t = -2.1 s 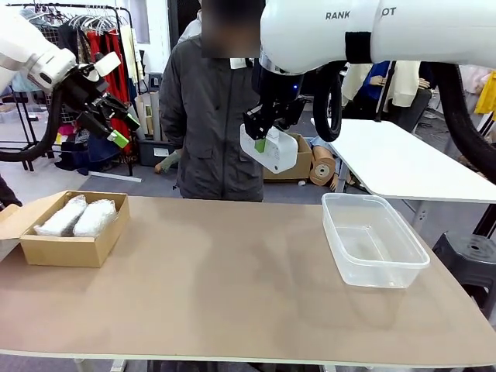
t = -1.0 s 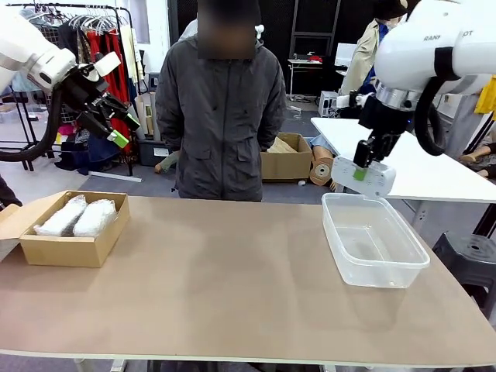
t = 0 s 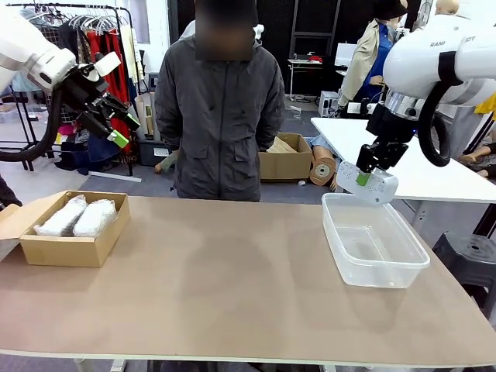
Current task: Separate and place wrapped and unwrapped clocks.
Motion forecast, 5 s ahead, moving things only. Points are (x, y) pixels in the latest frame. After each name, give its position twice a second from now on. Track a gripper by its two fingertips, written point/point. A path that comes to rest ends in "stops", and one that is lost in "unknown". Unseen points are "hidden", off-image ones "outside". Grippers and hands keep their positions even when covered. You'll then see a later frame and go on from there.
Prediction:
white rectangular clock: (367, 183) (367, 194) (367, 205) (367, 217) (374, 231) (375, 241) stops
robot's right gripper: (374, 181)/(361, 183) (375, 189)/(361, 190) (375, 205)/(360, 204) (373, 215)/(358, 214) (380, 230)/(365, 229) (382, 241)/(366, 241) (382, 246)/(366, 245) (389, 246)/(363, 245) (401, 219)/(372, 222) (409, 203)/(384, 209) (408, 204)/(384, 210)

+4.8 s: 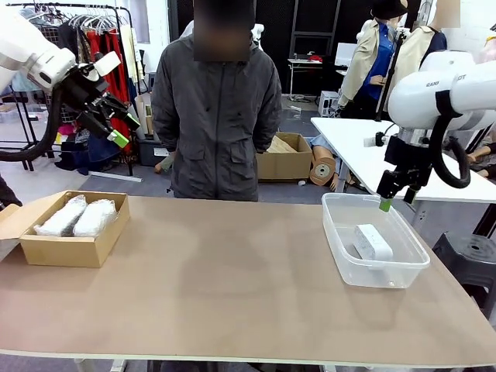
robot's right gripper: (408, 203)/(385, 209) (408, 204)/(384, 211) (378, 190)/(366, 204) (353, 153)/(355, 172) (340, 123)/(348, 145) (343, 121)/(350, 137) (347, 118)/(354, 131) (343, 119)/(349, 132) stops

